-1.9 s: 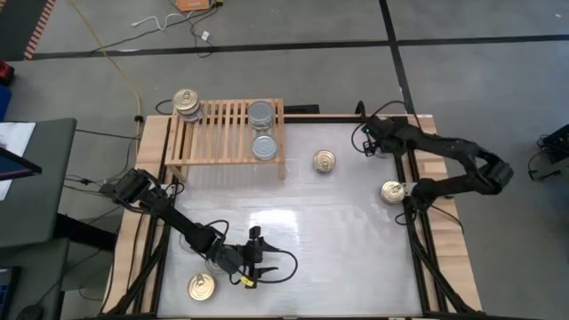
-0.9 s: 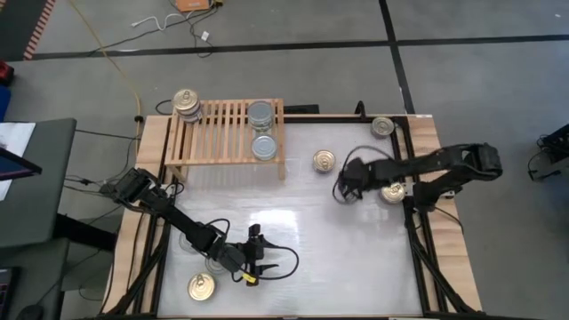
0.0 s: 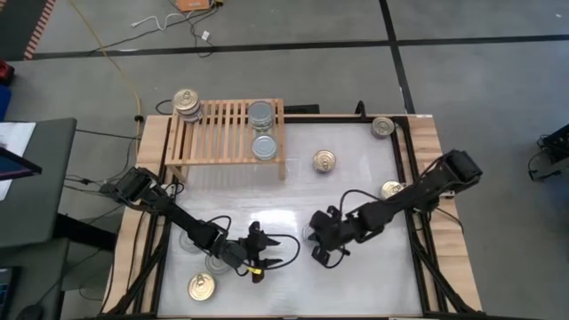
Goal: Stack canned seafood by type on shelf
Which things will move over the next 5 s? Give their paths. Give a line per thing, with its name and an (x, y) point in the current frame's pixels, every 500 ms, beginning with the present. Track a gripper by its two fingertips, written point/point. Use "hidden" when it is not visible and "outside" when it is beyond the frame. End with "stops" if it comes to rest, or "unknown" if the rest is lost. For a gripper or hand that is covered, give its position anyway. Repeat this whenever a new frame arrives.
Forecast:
silver can with green label: (314, 235) (314, 235) (314, 235) (314, 235) (314, 235) (314, 235) (313, 236) (310, 241) (308, 246) (309, 237) (310, 231)
robot's left gripper: (281, 245)/(283, 260) (281, 244)/(283, 259) (281, 240)/(285, 253) (280, 237)/(284, 250) (280, 236)/(284, 249) (280, 236)/(284, 249) (280, 236)/(284, 249) (279, 236)/(284, 249) (279, 234)/(286, 240) (290, 244)/(297, 248) (292, 241)/(300, 243)
robot's right gripper: (310, 238)/(310, 238) (352, 228)/(352, 227) (338, 232)/(338, 232) (333, 223)/(333, 221) (332, 219)/(334, 216) (329, 220)/(332, 216) (328, 223)/(332, 219) (319, 233)/(324, 229) (313, 236)/(314, 235) (315, 232)/(315, 231) (315, 231)/(315, 230)

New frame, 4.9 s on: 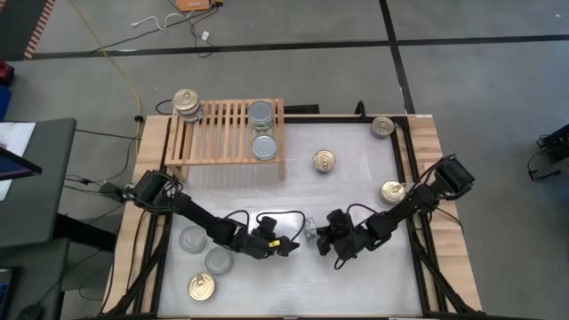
silver can with green label: (310, 229) (308, 236) (305, 243) (303, 249) stops
robot's left gripper: (291, 243)/(299, 245) (289, 240)/(297, 244) (269, 236)/(279, 241) (263, 238)/(273, 243) (267, 234)/(277, 240) (267, 233)/(277, 239) (267, 233)/(277, 240) (267, 232)/(277, 239) (270, 242)/(279, 246) (282, 255)/(290, 257) (286, 254)/(296, 257)
robot's right gripper: (315, 231)/(315, 231) (320, 225)/(320, 225) (305, 237)/(305, 237) (345, 239)/(345, 239) (331, 239)/(332, 238) (314, 254)/(315, 249) (312, 250)/(315, 241) (311, 249)/(315, 244) stops

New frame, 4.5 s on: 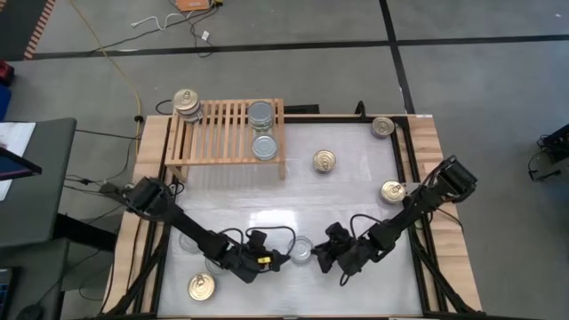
robot's left gripper: (282, 255)/(290, 257) (286, 254)/(296, 257) (285, 253)/(295, 256) (285, 254)/(294, 258) (285, 256)/(294, 259) (285, 258)/(294, 261) (287, 262)/(296, 265) (288, 259)/(297, 262) (293, 257)/(301, 260) (294, 252)/(302, 255) (297, 248)/(302, 250)
robot's right gripper: (311, 252)/(314, 249) (311, 249)/(314, 246) (302, 252)/(306, 248) (304, 250)/(306, 248) (304, 250)/(306, 248) (306, 251)/(307, 249) (306, 251)/(307, 250) (306, 252)/(307, 252) (306, 252)/(306, 251) (305, 245)/(306, 245) (306, 241)/(307, 240)

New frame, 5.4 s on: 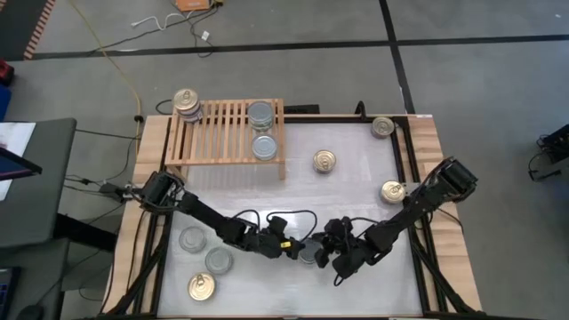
silver can with green label: (310, 252) (309, 249) (310, 247) (308, 245) (306, 242) (306, 241) (307, 236) (295, 188) (275, 150) (266, 141) (264, 141)
robot's left gripper: (300, 243)/(305, 245) (300, 240)/(305, 242) (301, 239)/(306, 241) (301, 242)/(306, 244) (299, 244)/(307, 247) (302, 240)/(307, 241) (303, 237)/(307, 239) (300, 195)/(303, 197) (272, 145)/(275, 144) (263, 140)/(269, 139) (259, 139)/(265, 136)
robot's right gripper: (312, 234)/(313, 233) (331, 242)/(335, 237) (321, 259)/(323, 256) (315, 253)/(315, 252) (313, 249)/(313, 248) (314, 254)/(315, 252) (330, 251)/(331, 249) (333, 247)/(333, 246) (331, 243)/(331, 242) stops

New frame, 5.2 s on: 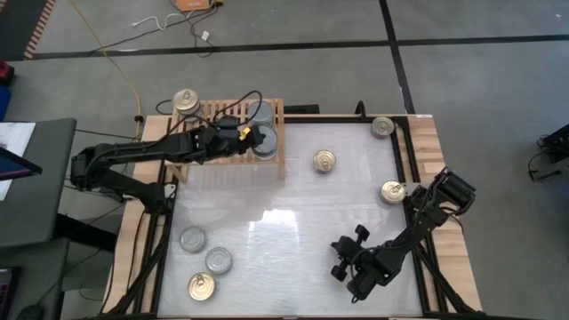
robot's left gripper: (258, 137)/(264, 134) (258, 138)/(265, 136) (251, 143)/(263, 141) (250, 142)/(262, 138) (247, 143)/(259, 145) (243, 202)/(251, 218) (227, 237)/(233, 251) (227, 247)/(233, 261) (243, 232)/(251, 246) (261, 224)/(266, 241) (262, 222)/(267, 239)
robot's right gripper: (331, 243)/(331, 242) (331, 244)/(331, 244) (331, 244)/(331, 244) (331, 244)/(331, 244) (331, 244)/(331, 244) (330, 245)/(331, 244) (328, 240)/(329, 240) (331, 229)/(332, 228) (340, 211)/(340, 211) (329, 172)/(330, 172) (323, 163)/(323, 163)

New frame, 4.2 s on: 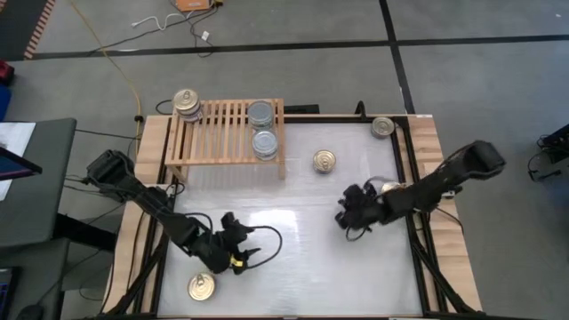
gold pull-tab can: (325, 162) (322, 161) (315, 166) (302, 206) (294, 240) stops
robot's left gripper: (256, 231)/(261, 248) (262, 222)/(267, 239) (261, 222)/(267, 239) (263, 220)/(269, 237) (266, 219)/(274, 234) (269, 225)/(277, 238) (280, 223)/(287, 237) (278, 225)/(285, 239) (277, 213)/(284, 229) (275, 221)/(282, 236) (274, 222)/(282, 236)
robot's right gripper: (339, 200)/(340, 199) (328, 162)/(328, 161) (316, 174)/(317, 173) (305, 231)/(305, 231) (296, 248)/(296, 247) (329, 228)/(329, 228) (324, 223)/(324, 222) (320, 226)/(321, 224) (319, 226)/(321, 224) (316, 228)/(318, 226) (315, 222)/(318, 219)

